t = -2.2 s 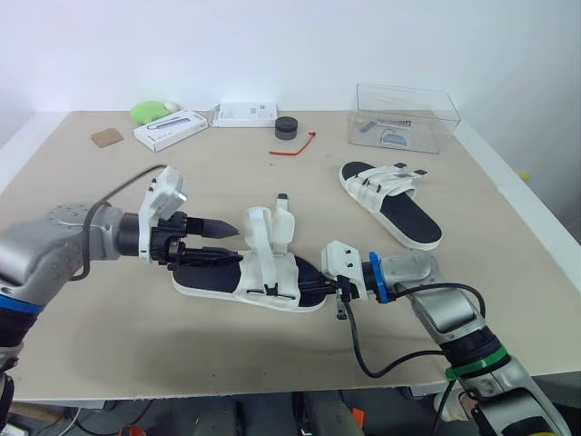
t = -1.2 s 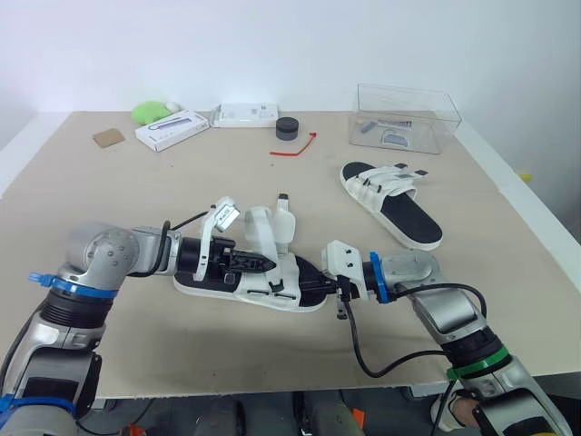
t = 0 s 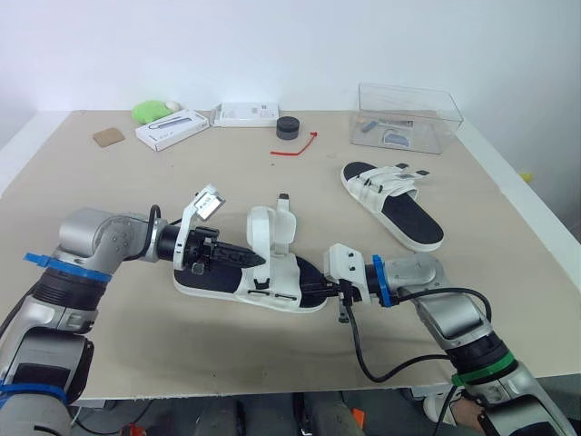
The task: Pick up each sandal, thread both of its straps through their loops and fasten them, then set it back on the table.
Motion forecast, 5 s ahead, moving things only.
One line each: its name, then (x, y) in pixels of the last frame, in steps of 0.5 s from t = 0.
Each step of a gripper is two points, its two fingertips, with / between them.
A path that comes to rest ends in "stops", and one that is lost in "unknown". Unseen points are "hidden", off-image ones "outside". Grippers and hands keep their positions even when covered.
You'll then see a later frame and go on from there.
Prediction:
left gripper: (266, 261)/(263, 263) (262, 262)/(259, 264) (262, 260)/(259, 262) (259, 272)/(257, 274) (262, 264)/(259, 266) (263, 275)/(260, 276) (263, 284)/(260, 285) (256, 300)/(256, 293) (242, 301)/(246, 274) (247, 343)/(239, 314) (250, 357)/(244, 342)

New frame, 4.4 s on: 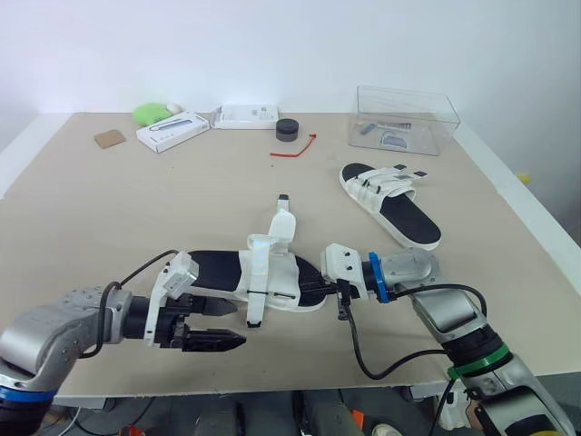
left gripper: (246, 340)/(238, 308) (249, 354)/(243, 336) (252, 368)/(248, 364) (251, 346)/(243, 364) (247, 300)/(232, 344) (263, 316)/(242, 351) (276, 321)/(265, 333) (274, 268)/(271, 264) (264, 248)/(260, 244) (262, 247)/(254, 238) (262, 246)/(247, 227)

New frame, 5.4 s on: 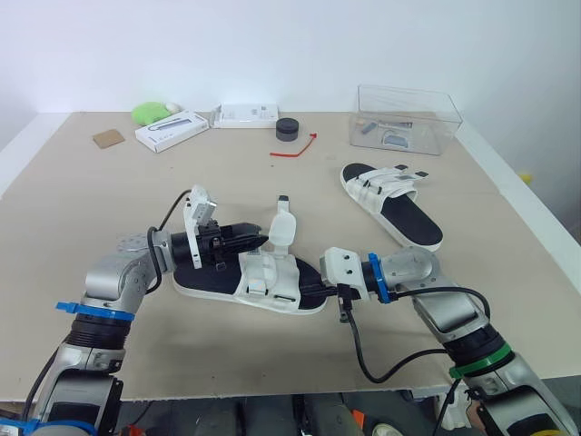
left gripper: (269, 238)/(262, 228) (261, 247)/(258, 248) (262, 224)/(257, 228) (274, 213)/(268, 217) (304, 219)/(297, 220) (310, 190)/(306, 193) (307, 201)/(305, 201) (300, 220)/(298, 221) (291, 249)/(287, 253) (288, 267)/(283, 271) (279, 290)/(274, 288)

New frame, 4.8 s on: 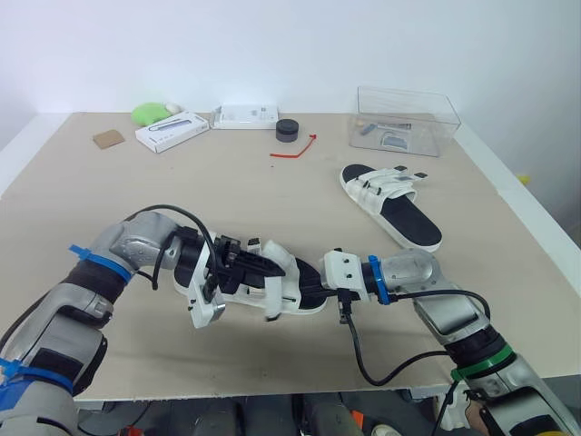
left gripper: (286, 273)/(281, 278) (268, 315)/(264, 303) (250, 357)/(248, 327) (260, 361)/(253, 326) (279, 336)/(269, 308) (287, 308)/(280, 293) (295, 281)/(290, 278) (296, 277)/(293, 278) (301, 278)/(297, 279) (302, 282)/(298, 284) (301, 285)/(298, 285)

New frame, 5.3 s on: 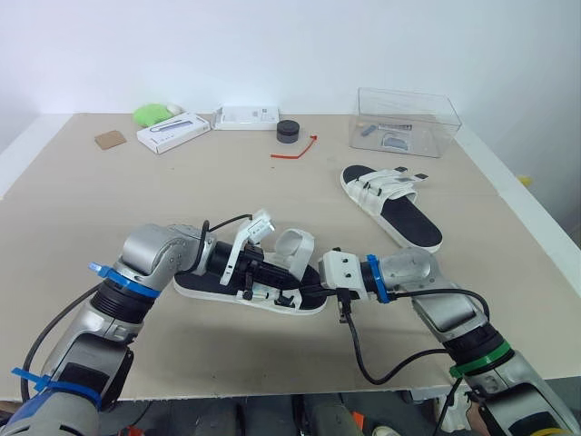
left gripper: (301, 284)/(299, 284) (300, 287)/(298, 287) (302, 283)/(300, 283) (301, 287)/(299, 286) (300, 290)/(297, 289) (300, 299)/(296, 286) (304, 274)/(300, 257) (305, 269)/(302, 267) (294, 288)/(293, 281) (283, 303)/(282, 279) (291, 303)/(277, 301)

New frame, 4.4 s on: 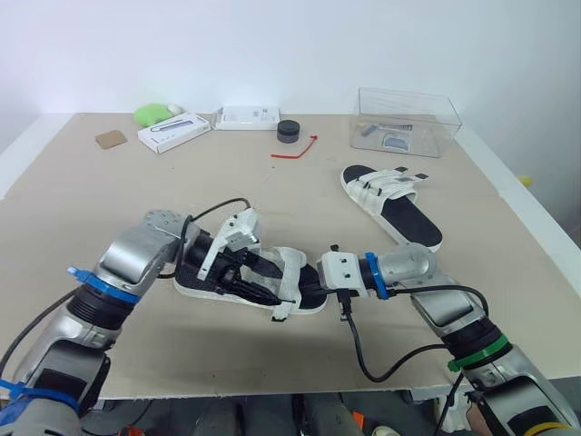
left gripper: (281, 302)/(283, 274) (289, 303)/(278, 297) (297, 304)/(273, 319) (304, 305)/(279, 323) (311, 306)/(287, 323) (311, 307)/(291, 322) (306, 306)/(294, 315) (302, 306)/(294, 312) (290, 312)/(279, 320) (301, 313)/(289, 320) (303, 316)/(295, 320)

